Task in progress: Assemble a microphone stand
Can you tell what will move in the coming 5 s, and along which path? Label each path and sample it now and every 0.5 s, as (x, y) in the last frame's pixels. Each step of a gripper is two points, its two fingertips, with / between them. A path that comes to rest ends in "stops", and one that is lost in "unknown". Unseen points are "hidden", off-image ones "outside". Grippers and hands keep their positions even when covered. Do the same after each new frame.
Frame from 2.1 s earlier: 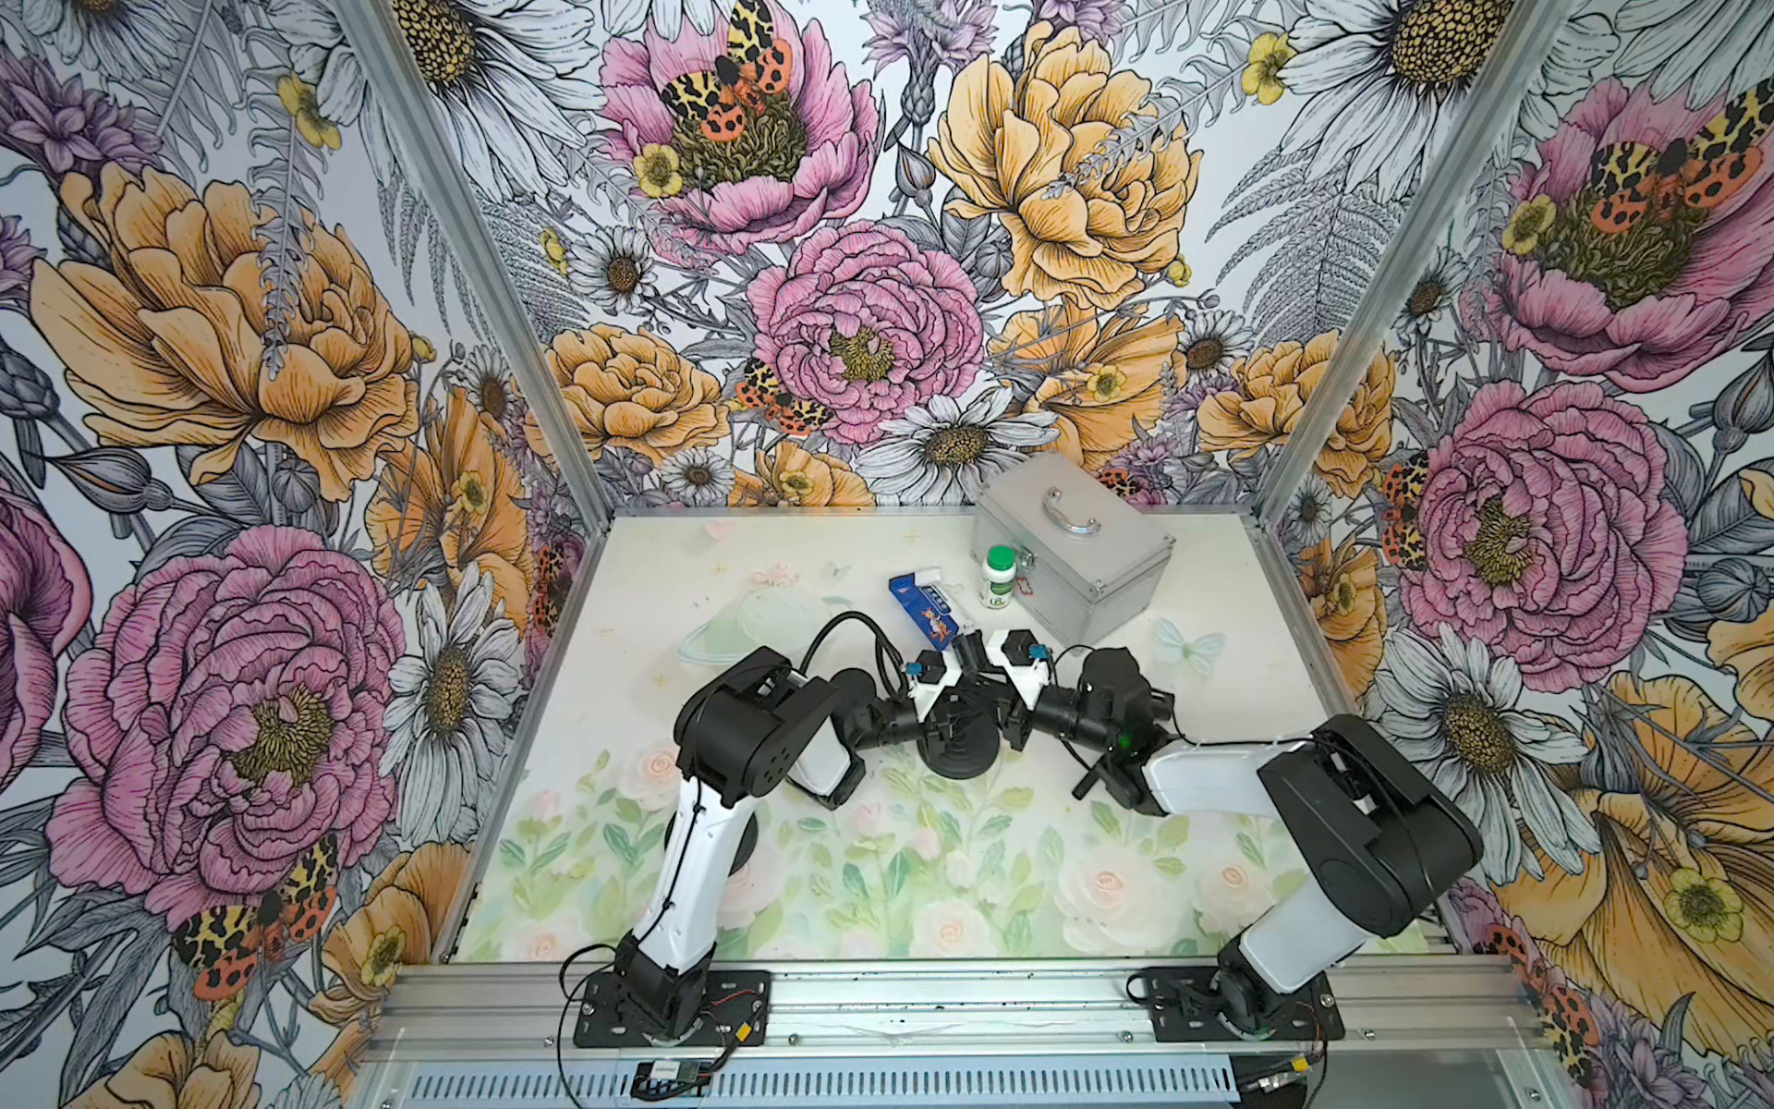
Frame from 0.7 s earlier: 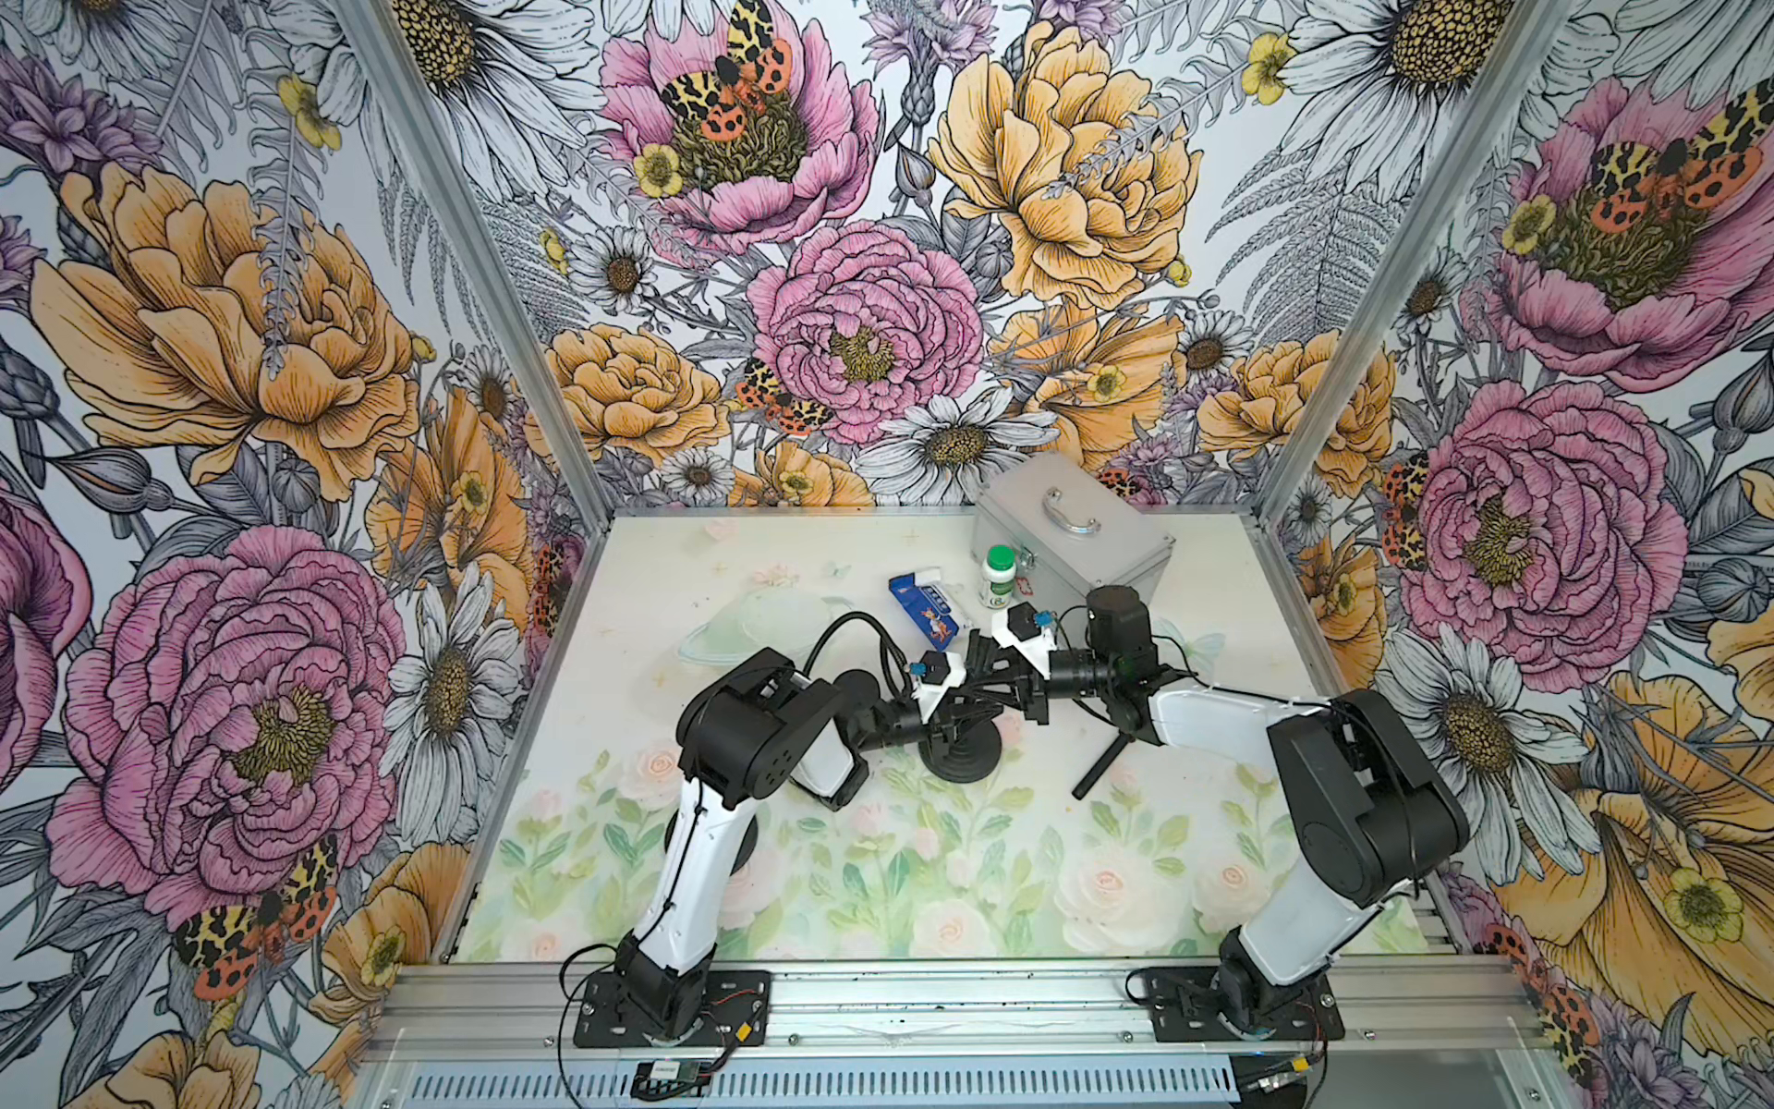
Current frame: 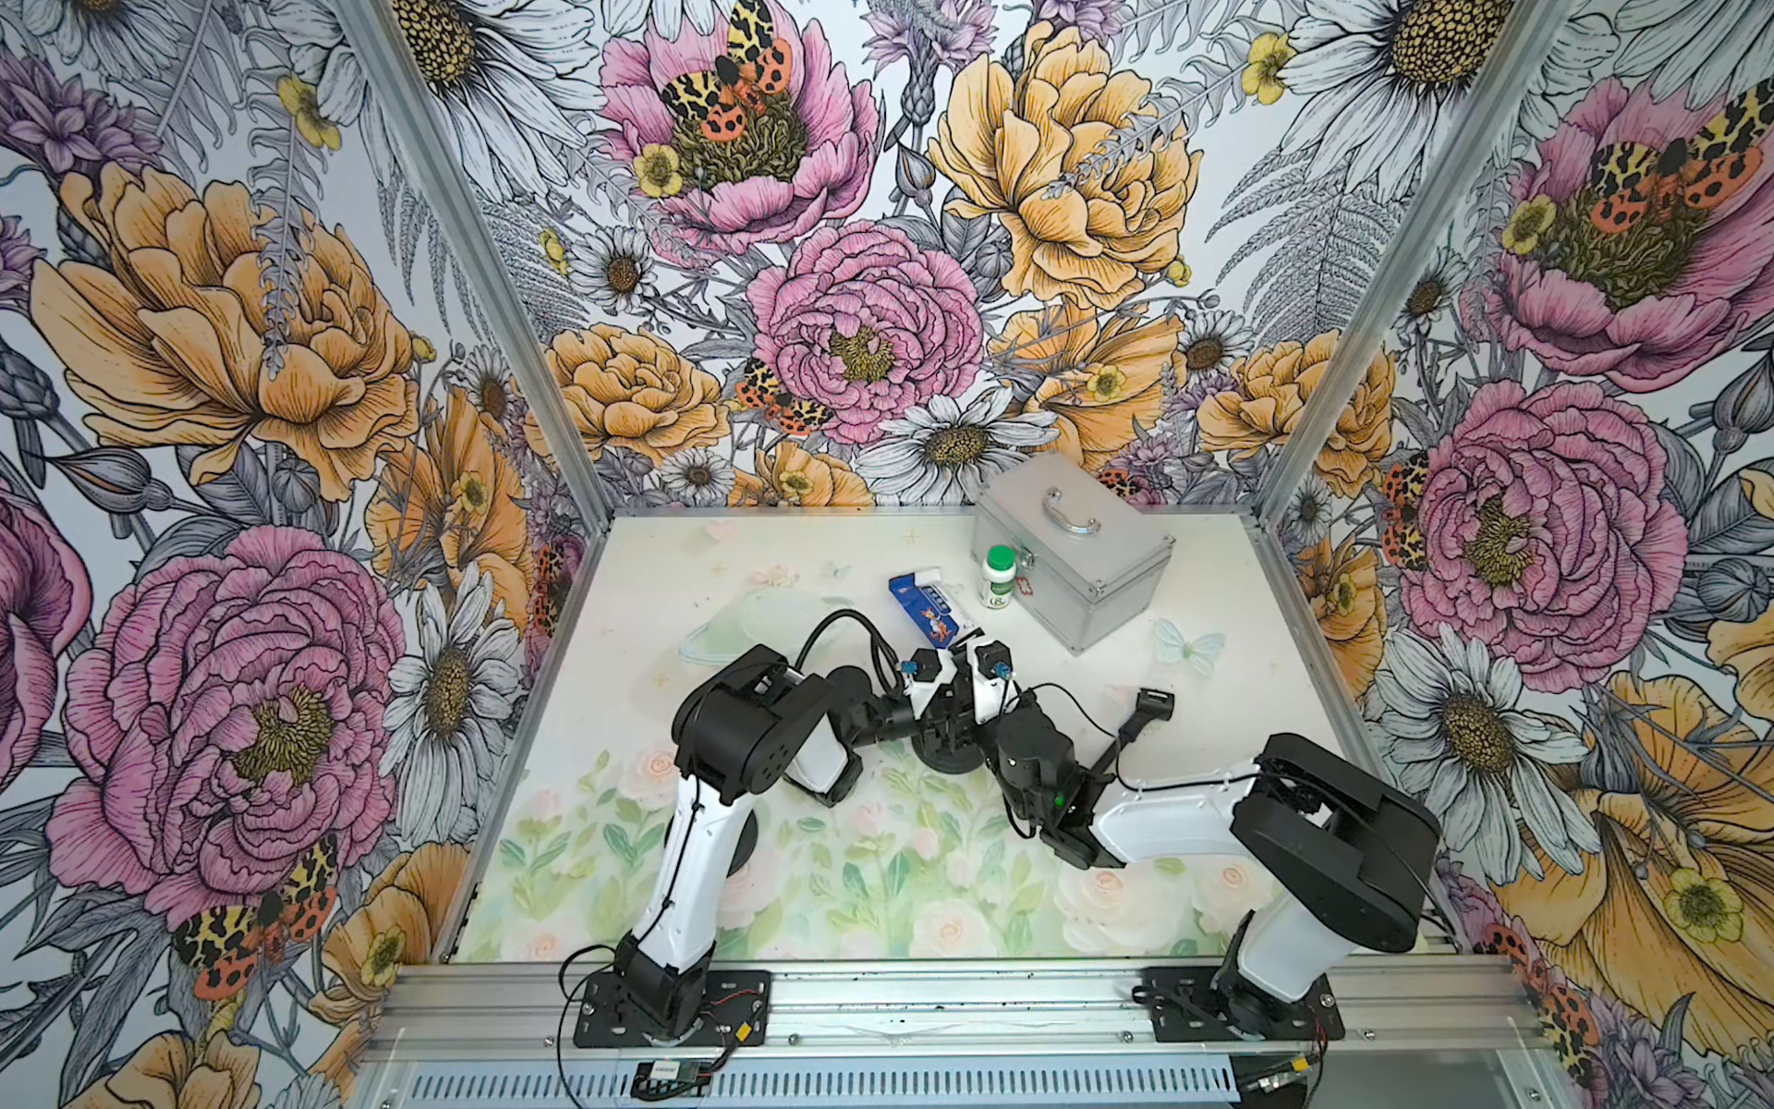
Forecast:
round black stand base: (951, 737) (984, 737) (1028, 710) (1015, 664) stops
black pole with microphone clip: (959, 679) (984, 679) (1031, 657) (1020, 609) (1017, 599) stops
robot's left gripper: (992, 694)/(995, 703) (1000, 701)/(1009, 735) (1000, 703)/(1015, 764) (1001, 712)/(1015, 775) (1000, 709)/(1015, 772) (971, 682)/(1002, 744) (929, 641)/(979, 695) (844, 589)/(914, 575) (693, 793)/(752, 735) (688, 810)/(757, 769) (712, 817)/(781, 784)
robot's right gripper: (952, 669)/(967, 665) (973, 672)/(987, 665) (1018, 646)/(1031, 638) (1006, 588)/(1019, 582) (1004, 605)/(1029, 594) (1008, 677)/(1068, 644) (1075, 690)/(1151, 678) (1090, 710)/(1166, 710) (1094, 732)/(1168, 733) stops

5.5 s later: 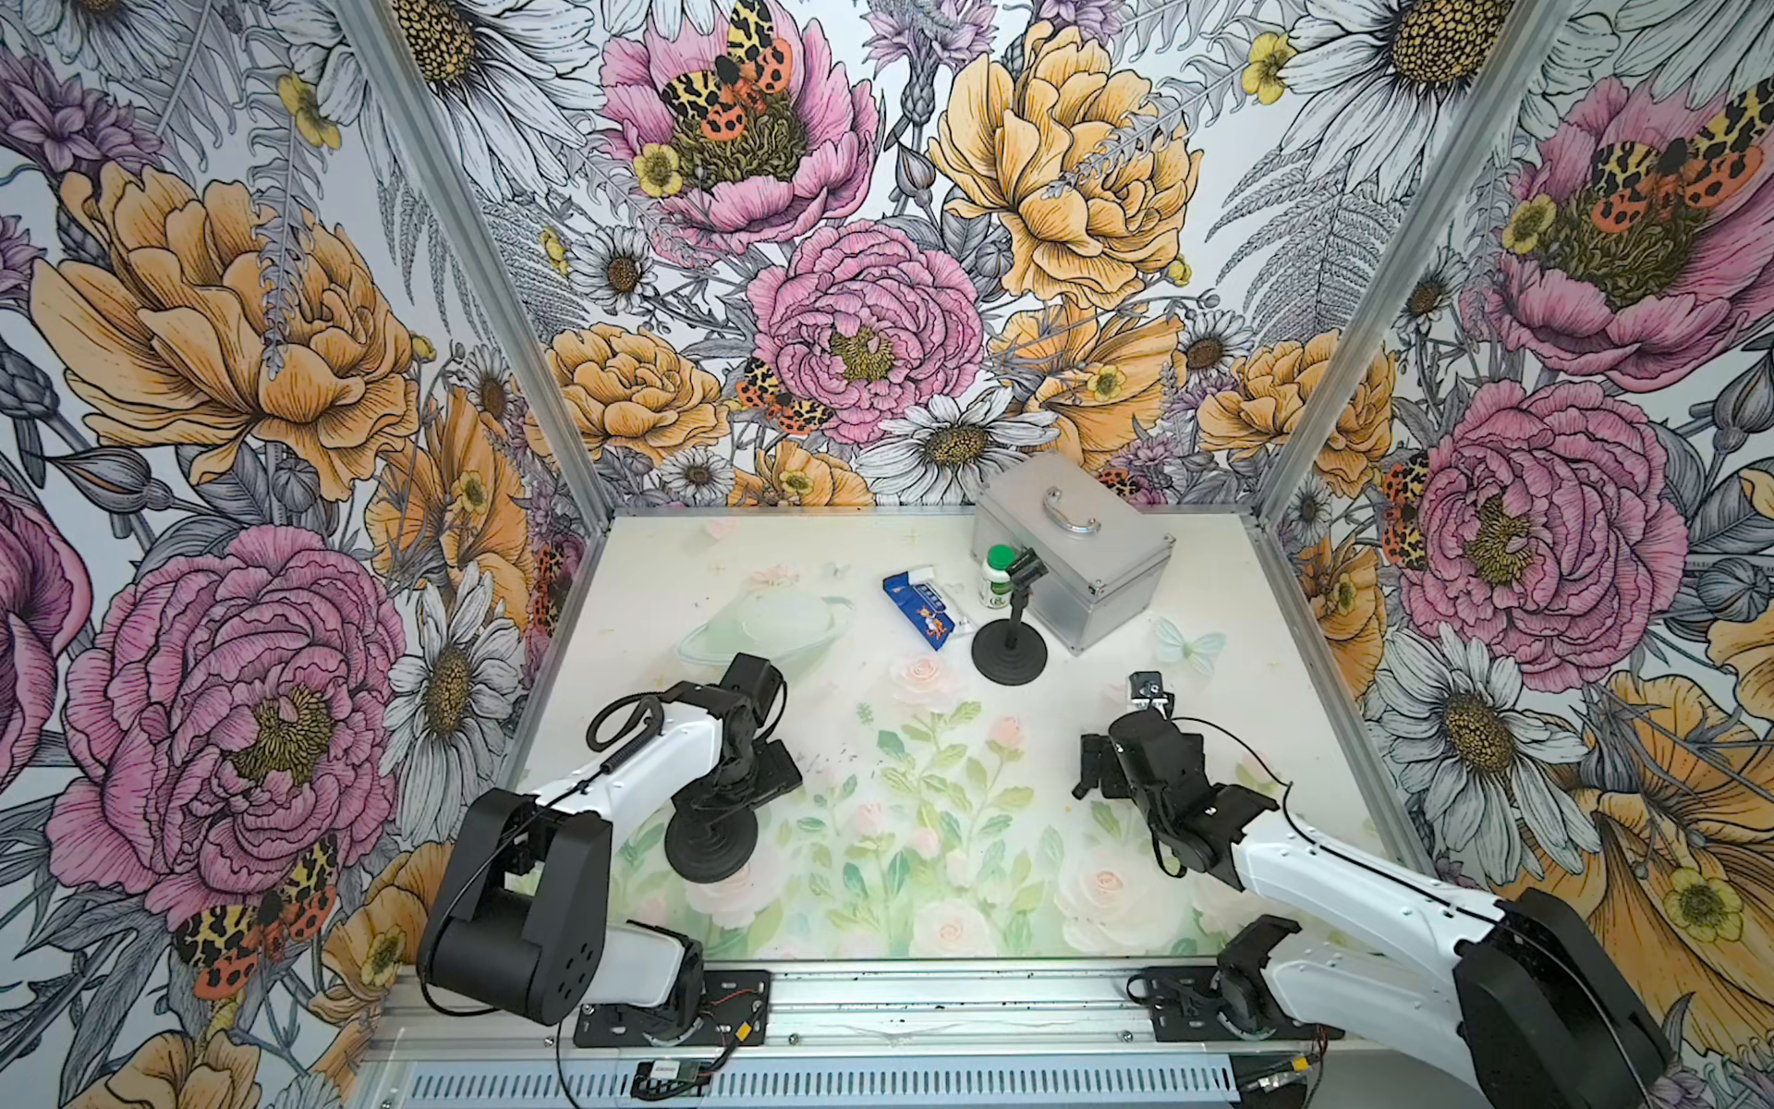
round black stand base: (712, 837) (817, 812) (871, 800) (879, 798) stops
robot's left gripper: (712, 830)/(780, 793) (765, 819)/(837, 800) (959, 800)/(1004, 806) (909, 775)/(981, 780) (881, 788)/(953, 792) (880, 786)/(951, 792) (911, 784)/(982, 792) (890, 783)/(961, 791) stops

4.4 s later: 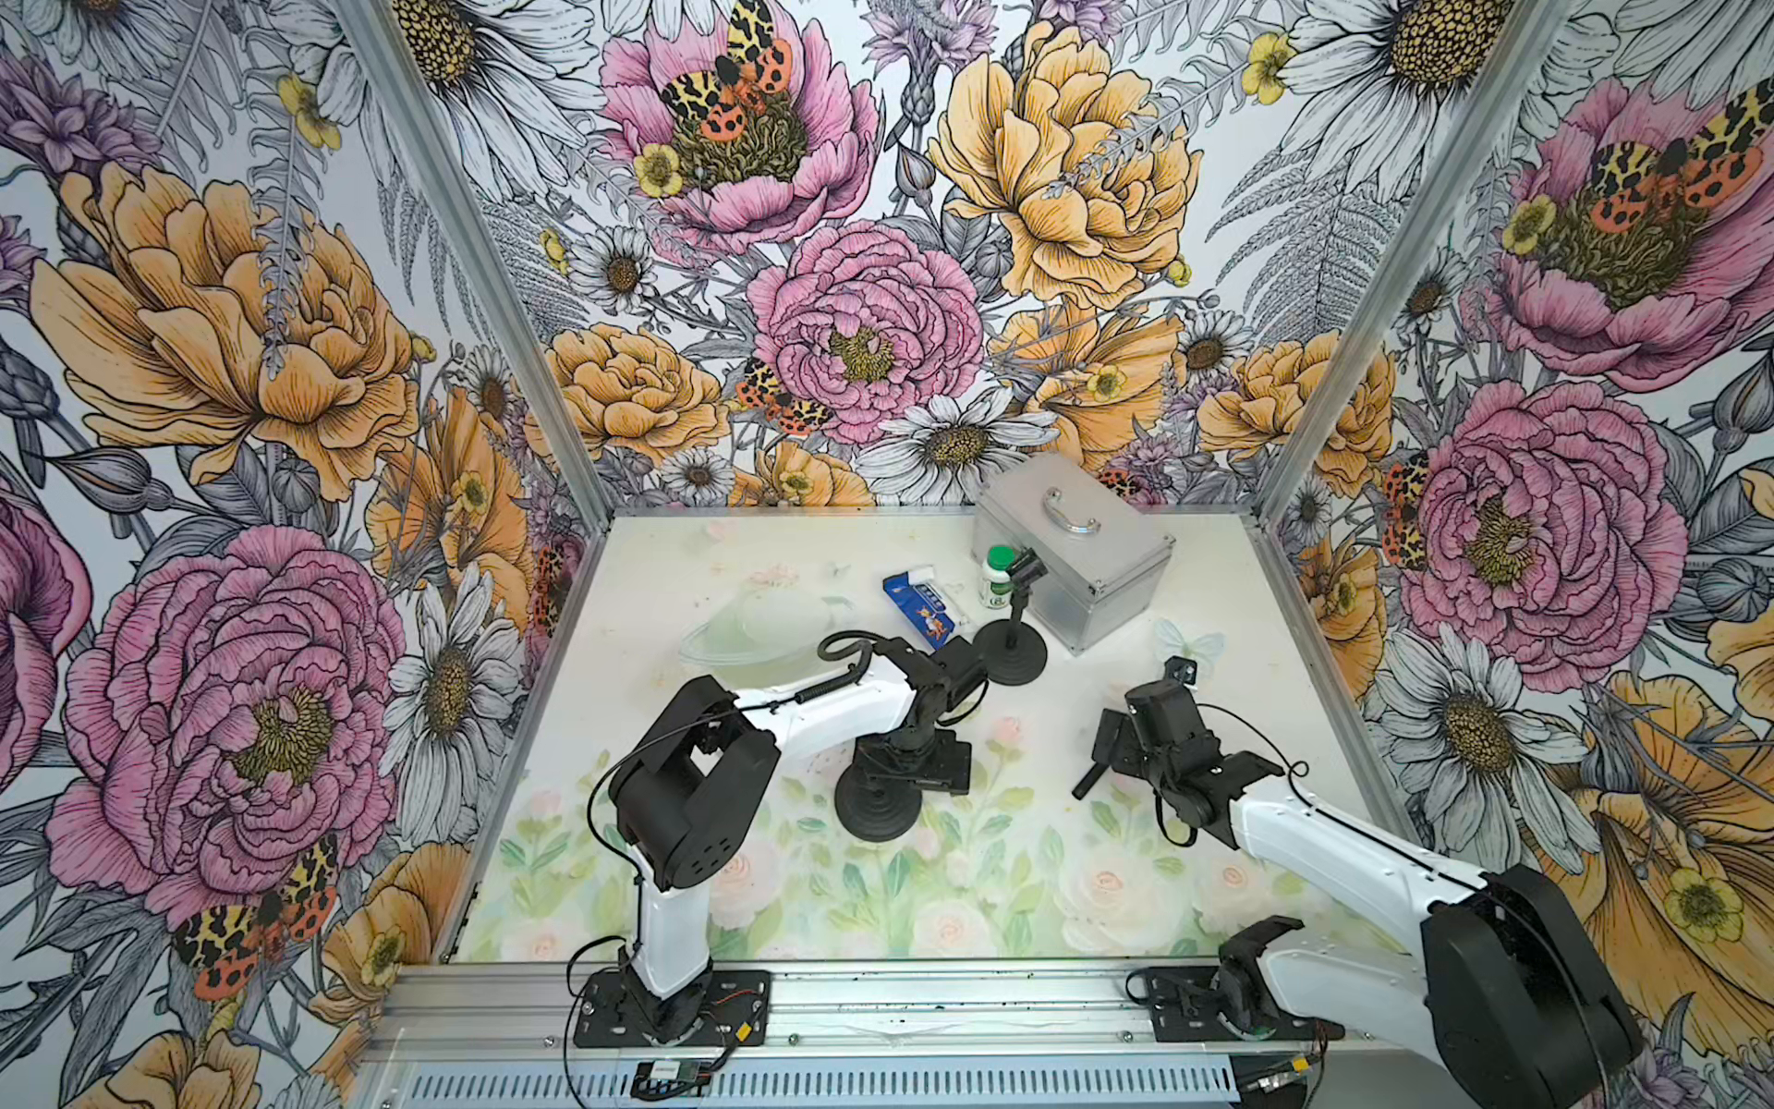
round black stand base: (879, 798) (879, 798) (924, 798) (951, 798) stops
black pole with microphone clip: (1123, 743) (1123, 743) (1123, 743) (1123, 743) (1119, 740) (1085, 729) (1013, 715) (977, 703) (970, 716) stops
robot's left gripper: (879, 787)/(951, 794) (884, 792)/(956, 797) (942, 795)/(1013, 804) (981, 783)/(1051, 795) (927, 694)/(994, 719) (929, 678)/(989, 717) (983, 709)/(1006, 775) (991, 721)/(997, 749) (975, 734)/(977, 747) stops
robot's right gripper: (1107, 726)/(1178, 746) (1107, 728)/(1178, 747) (1103, 722)/(1171, 742) (1103, 714)/(1140, 732) (1125, 729)/(1135, 734) (1087, 681)/(1102, 685) (995, 698)/(1008, 690) (961, 685)/(973, 672) (944, 720)/(958, 697) (944, 748)/(959, 711) (953, 727)/(960, 712)

